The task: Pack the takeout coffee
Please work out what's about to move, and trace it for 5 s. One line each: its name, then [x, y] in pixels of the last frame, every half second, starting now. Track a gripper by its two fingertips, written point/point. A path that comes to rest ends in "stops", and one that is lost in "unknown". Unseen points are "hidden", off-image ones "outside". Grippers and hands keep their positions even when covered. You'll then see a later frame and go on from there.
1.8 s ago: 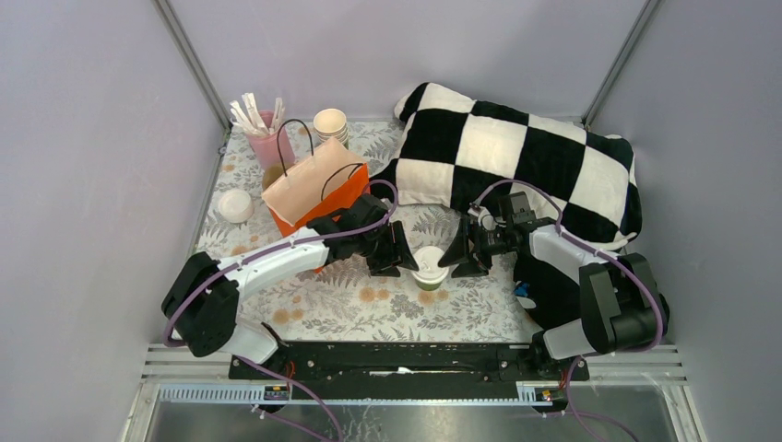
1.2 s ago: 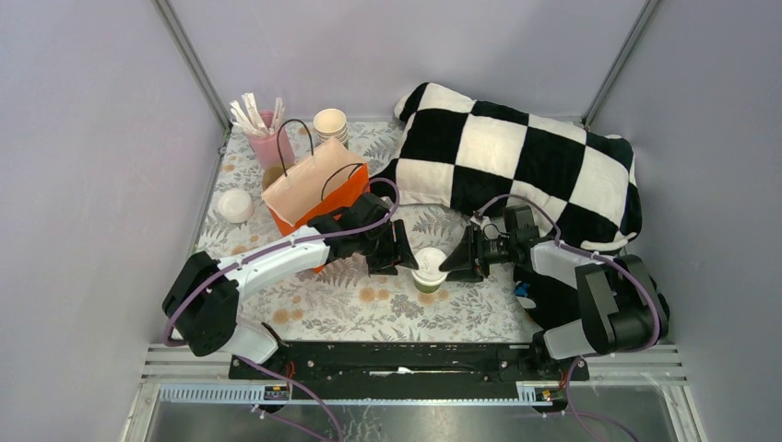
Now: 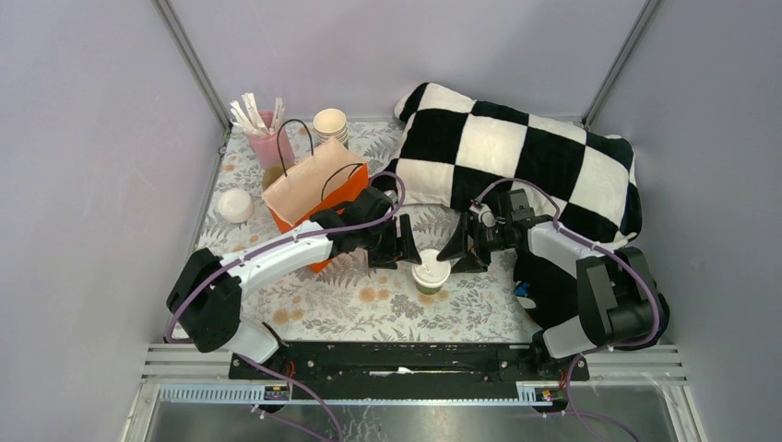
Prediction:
robot's left gripper: [398, 266]/[421, 261] [396, 251]/[424, 246] [368, 223]/[394, 221] stops
robot's right gripper: [438, 259]/[451, 270] [435, 239]/[462, 240] [420, 272]/[452, 256] [415, 275]/[446, 256] stops

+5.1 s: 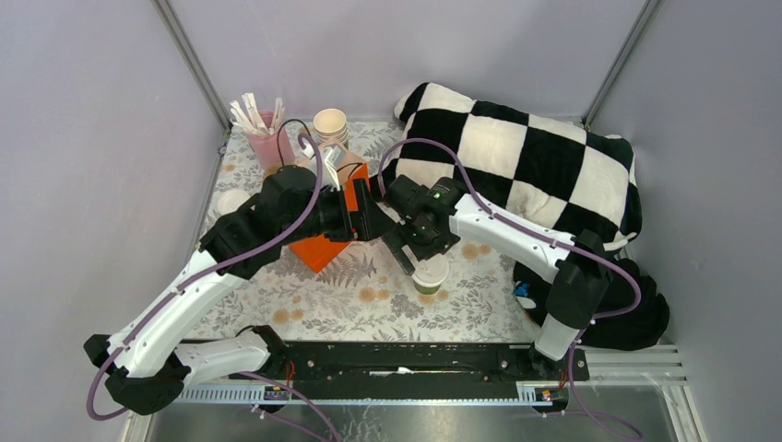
orange paper bag: [320, 203] [320, 203] [320, 203] [320, 203] [320, 203] [320, 203] [320, 203] [320, 203] [320, 203] [342, 220] [322, 267]
robot's left gripper: [366, 224]/[395, 223] [403, 242]/[426, 241] [405, 261]/[419, 258] [404, 265]/[414, 263] [399, 265]/[414, 263] [400, 265]/[414, 263] [401, 265]/[415, 264] [403, 266]/[417, 265] [391, 258]/[417, 256] [363, 237]/[390, 238] [366, 228]/[394, 229]
robot's right gripper: [410, 272]/[440, 253] [441, 247]/[470, 245] [432, 264]/[446, 269] [435, 271]/[450, 278] [432, 266]/[447, 275] [427, 252]/[442, 264] [433, 254]/[450, 263] [438, 270]/[455, 278] [431, 257]/[461, 248] [417, 280]/[439, 256] [418, 280]/[442, 256]

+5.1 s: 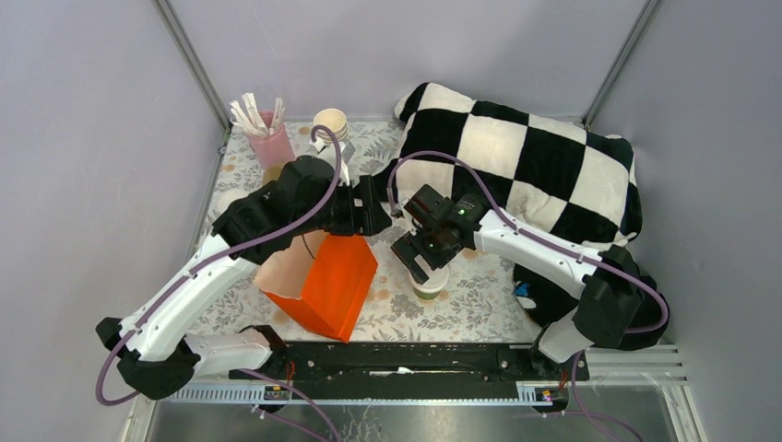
orange paper bag: [318, 276] [325, 273] [330, 269] [336, 265] [346, 237] [347, 226] [349, 226] [350, 223] stops
robot's left gripper: [362, 220]/[390, 221] [378, 198]/[408, 200] [279, 205]/[307, 190] [299, 228]/[301, 227] [327, 183]/[327, 183] [297, 180]/[337, 168] [292, 259]/[321, 234] [308, 233]/[310, 231] [293, 211]/[297, 210] [287, 210]/[292, 208] [286, 209]/[292, 208]
robot's right gripper: [417, 280]/[443, 257] [414, 278]/[442, 258] [414, 278]/[442, 258] [414, 278]/[442, 258] [401, 261]/[432, 244] [395, 243]/[427, 228] [413, 250]/[445, 235] [414, 260]/[444, 241] [415, 279]/[441, 256] stops

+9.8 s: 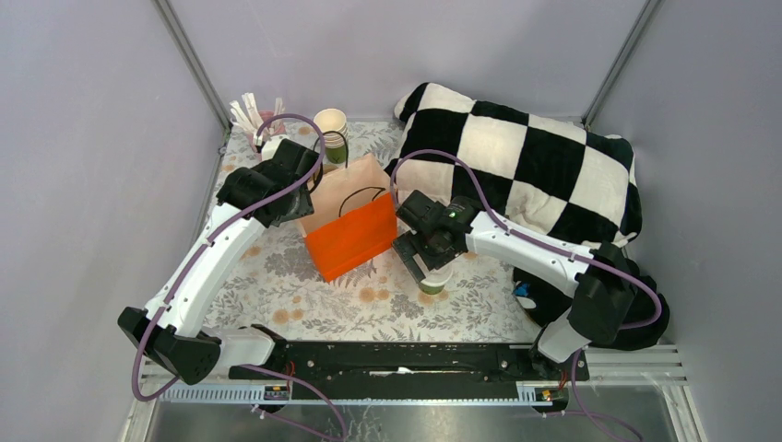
green coffee cup with white lid: [434, 272] [434, 271] [434, 271] [432, 271] [433, 269] [445, 260] [461, 253] hidden [410, 196] [411, 188] [411, 180]
orange paper bag: [348, 219] [348, 219] [348, 219] [348, 219] [348, 219] [348, 219] [348, 219] [348, 217] [346, 213] [340, 210] [335, 207]
robot's left gripper: [283, 212]/[300, 207] [283, 212]/[301, 208] [283, 212]/[301, 208] [283, 212]/[301, 208] [280, 213]/[303, 207] [274, 208]/[303, 199] [269, 216]/[294, 207] [294, 197]/[295, 196] [285, 175]/[285, 175] [282, 204]/[306, 198] [295, 196]/[295, 196]
robot's right gripper: [419, 276]/[450, 256] [420, 277]/[451, 257] [421, 275]/[451, 257] [420, 275]/[448, 258] [422, 272]/[448, 256] [433, 267]/[461, 251] [449, 241]/[480, 227] [440, 194]/[473, 176] [408, 203]/[435, 179] [426, 189]/[457, 167] [431, 183]/[461, 160]

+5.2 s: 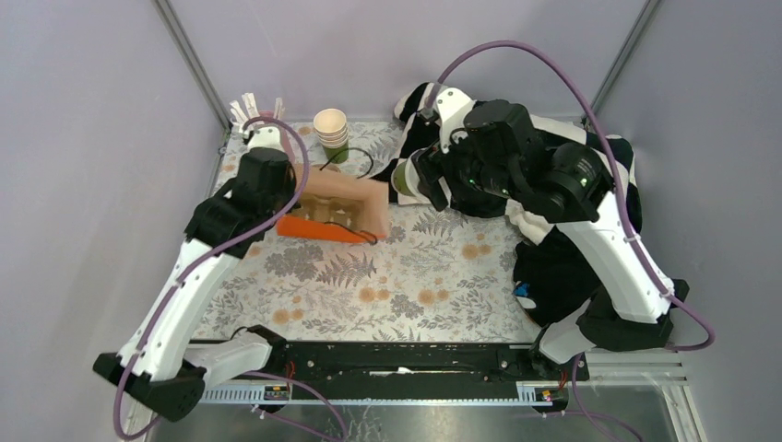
green coffee cup with white lid: [412, 177] [358, 213] [387, 226] [360, 228] hidden hidden hidden hidden hidden hidden hidden
orange paper bag: [334, 206] [317, 211] [320, 209] [322, 210] [333, 216] [350, 227] [362, 233] [369, 228] stops
robot's left gripper: [286, 190]/[286, 190] [288, 183]/[288, 183] [289, 183]/[289, 183] [296, 185]/[296, 185] [310, 190]/[310, 190] [324, 202]/[324, 202] [325, 209]/[325, 209] [325, 208]/[325, 208] [324, 215]/[324, 215] [323, 227]/[323, 227] [323, 231]/[323, 231]
robot's right gripper: [420, 186]/[448, 162] [372, 222]/[393, 191] [401, 237]/[423, 207] [356, 235]/[376, 205] [349, 241]/[366, 212] [354, 245]/[370, 216] [361, 245]/[377, 217] [371, 250]/[383, 221] [380, 249]/[391, 222] [383, 237]/[398, 212] [385, 237]/[396, 209]

